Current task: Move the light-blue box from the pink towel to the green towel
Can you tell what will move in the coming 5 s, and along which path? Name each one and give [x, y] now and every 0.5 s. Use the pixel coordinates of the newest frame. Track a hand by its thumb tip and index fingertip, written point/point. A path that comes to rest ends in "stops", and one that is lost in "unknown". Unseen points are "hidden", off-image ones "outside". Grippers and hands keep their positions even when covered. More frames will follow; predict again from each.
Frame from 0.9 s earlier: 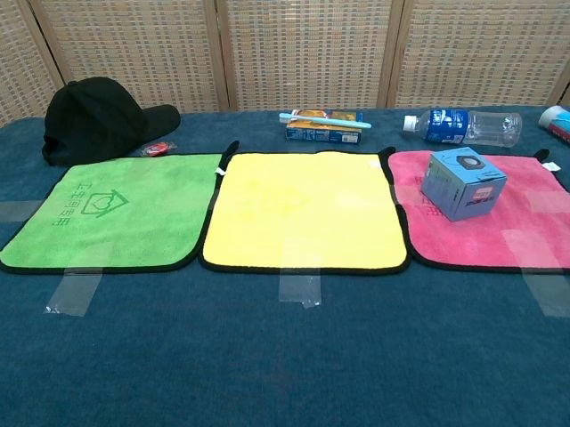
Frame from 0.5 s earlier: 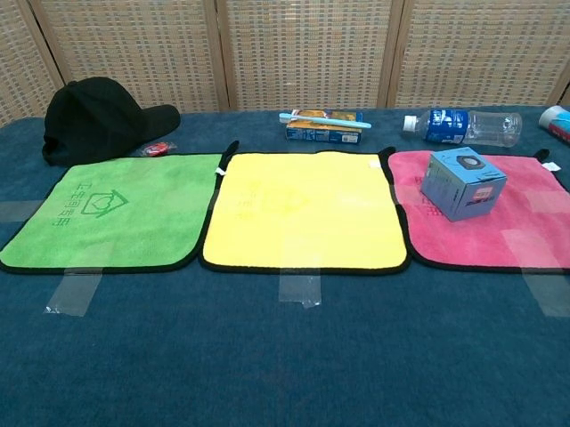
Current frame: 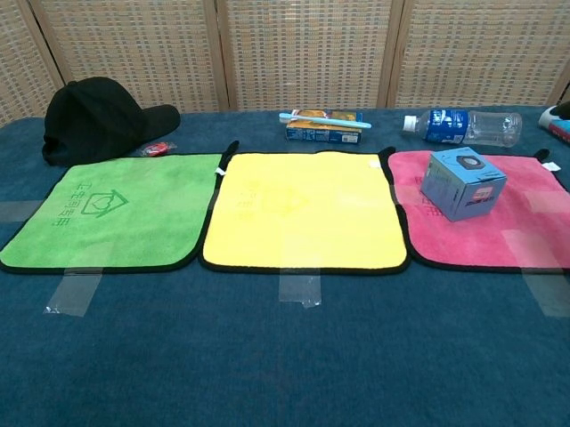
light-blue box: [463, 183] [463, 183] [427, 183] [392, 182] [357, 185] [318, 188] [281, 191] [276, 191] stops
left robot hand: outside outside outside outside outside outside outside outside outside [78, 107]/[153, 38] [276, 130]/[330, 115]
right robot hand: [568, 156]/[551, 111] [517, 179]/[492, 150] [463, 202]/[457, 171] [422, 206]/[421, 175] [388, 205]/[382, 177] [349, 206]/[339, 177] [316, 199]/[298, 173] [325, 166]/[319, 88] [568, 129]/[504, 71] outside outside

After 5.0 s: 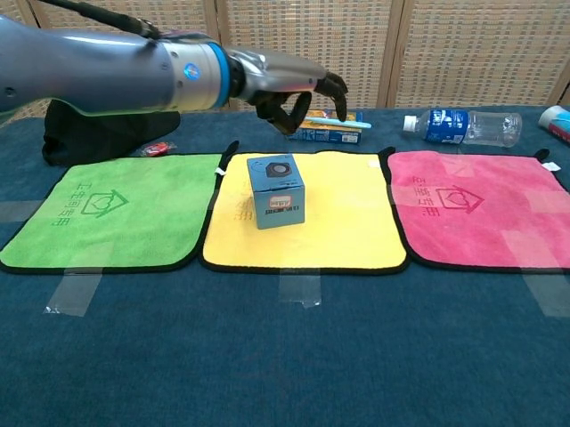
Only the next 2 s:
light-blue box: [276, 191] [276, 191] [245, 197] [194, 202] [134, 201]
left robot hand: [289, 132]/[342, 120] [292, 178]/[321, 180] [260, 194]/[279, 203] [202, 196]/[219, 204] [138, 193]/[156, 200]

